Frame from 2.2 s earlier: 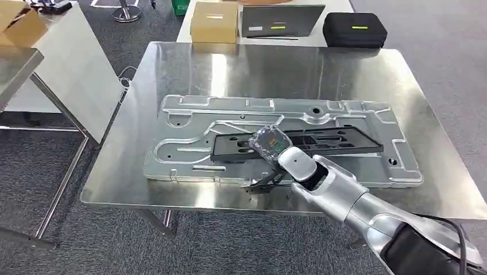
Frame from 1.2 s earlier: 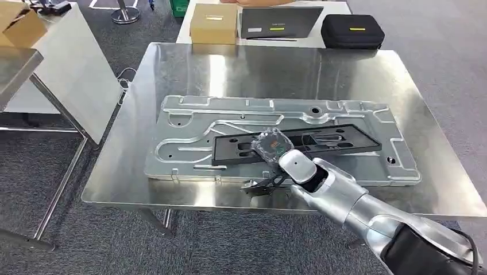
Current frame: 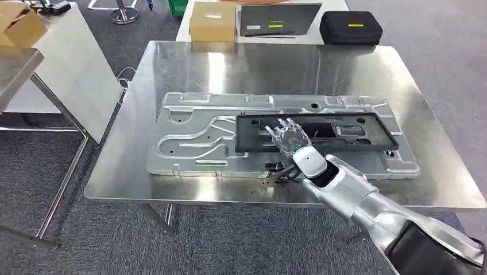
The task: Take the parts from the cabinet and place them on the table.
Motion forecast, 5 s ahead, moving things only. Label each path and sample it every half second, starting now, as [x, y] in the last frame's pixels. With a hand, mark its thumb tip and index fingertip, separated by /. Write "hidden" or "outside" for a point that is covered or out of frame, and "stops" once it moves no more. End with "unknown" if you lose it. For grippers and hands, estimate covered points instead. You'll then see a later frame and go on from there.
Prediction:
black plastic tray part: [315, 132] [313, 130] [312, 128] [310, 127] [315, 129] [305, 129] [305, 127] [305, 124] [298, 117] [291, 102] [290, 92]
right robot hand: [266, 166]/[266, 128] [267, 163]/[272, 125] [259, 154]/[264, 112] [252, 145]/[259, 98] [252, 146]/[270, 93] [259, 179]/[296, 113] [270, 188]/[305, 124] [280, 197]/[314, 136] [287, 203]/[318, 145] [286, 215]/[315, 157] [284, 232]/[311, 171]

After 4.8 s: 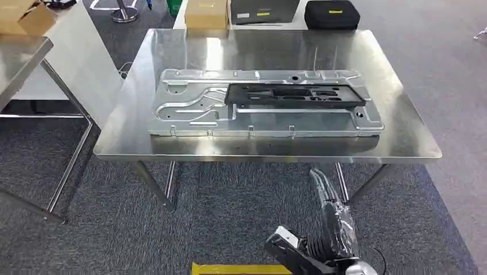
black plastic tray part: [294, 95] [285, 88] [276, 80] [273, 76] [275, 75] [272, 72] [273, 64] [278, 56] [280, 45] [279, 30] [275, 19]

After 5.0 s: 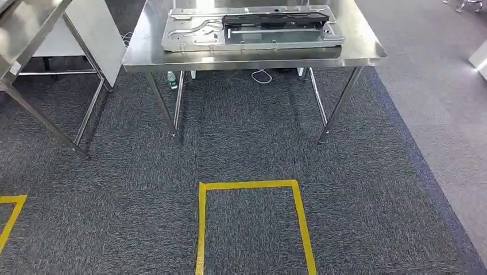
black plastic tray part: [275, 19] [268, 10] [262, 4] [263, 1] hidden hidden hidden [179, 0] [144, 2] [86, 5] [32, 8]

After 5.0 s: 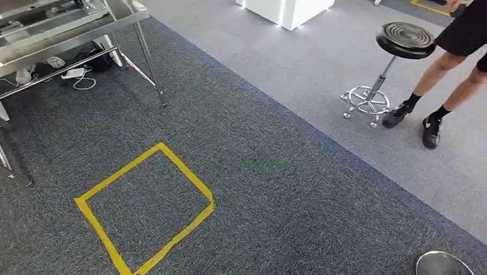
black plastic tray part: [32, 8] [2, 27] hidden hidden hidden hidden hidden hidden hidden hidden hidden

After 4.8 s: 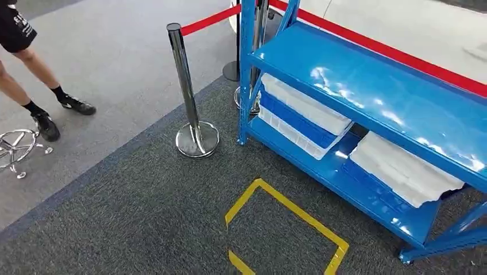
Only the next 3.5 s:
left robot hand: outside outside outside outside outside [156, 246]/[140, 240] [174, 237]/[165, 227] [162, 273]/[154, 261]

